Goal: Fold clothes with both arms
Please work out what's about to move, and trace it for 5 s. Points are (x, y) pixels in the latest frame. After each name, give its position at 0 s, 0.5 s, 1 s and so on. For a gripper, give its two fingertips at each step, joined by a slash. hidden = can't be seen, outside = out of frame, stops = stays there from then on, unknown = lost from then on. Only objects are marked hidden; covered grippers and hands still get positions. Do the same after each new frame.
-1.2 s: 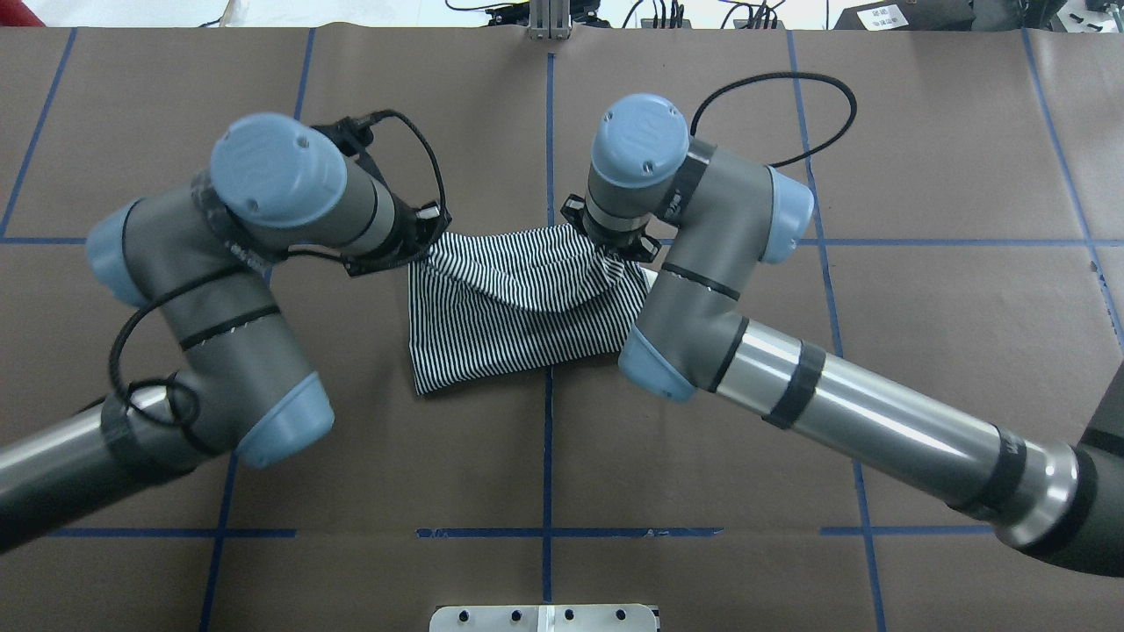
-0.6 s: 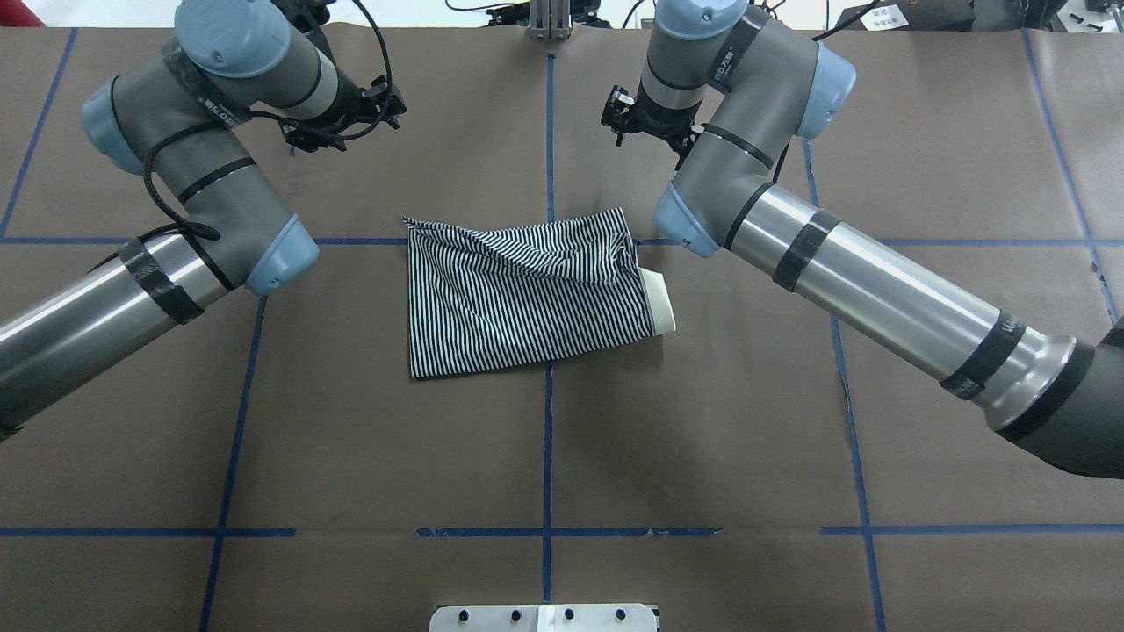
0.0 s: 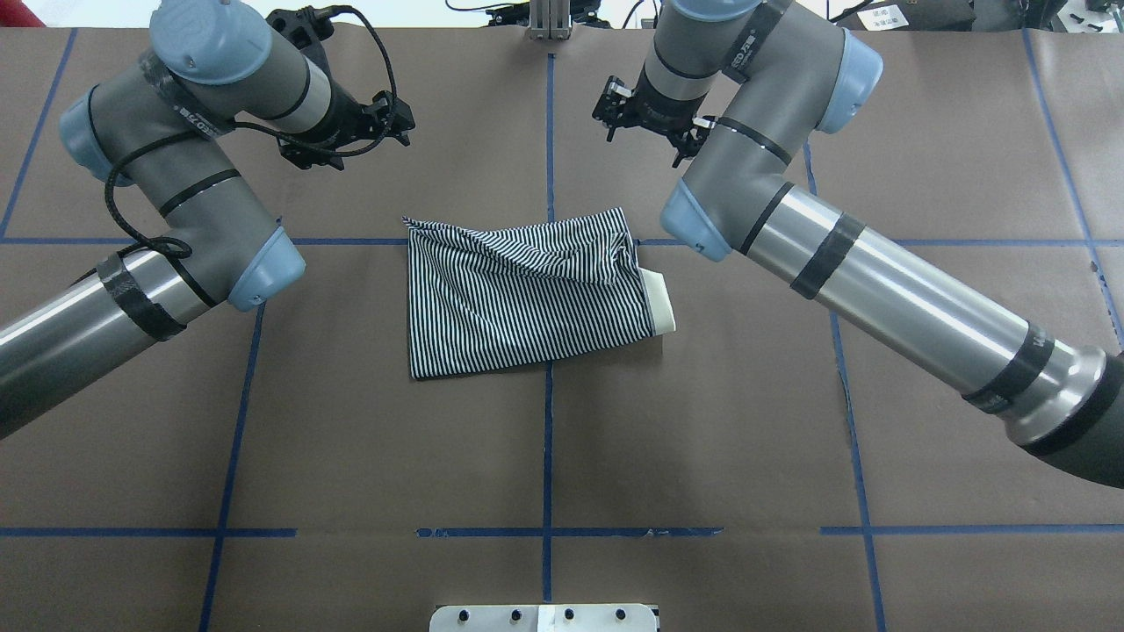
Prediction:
robot's left gripper: (343, 161)/(403, 140) (276, 143)/(340, 131) (249, 138)/(313, 129) (241, 136)/(305, 126) (239, 137)/(304, 128) (237, 133)/(301, 123) (214, 109)/(280, 102) (172, 83)/(240, 82) outside/(37, 70) outside outside
robot's right gripper: (611, 140)/(671, 163) (528, 229)/(594, 242) (504, 300)/(568, 298) (510, 290)/(571, 283) (520, 227)/(579, 217) (536, 171)/(594, 158) (607, 117)/(669, 107) (817, 88)/(885, 73) (1090, 121)/outside outside outside

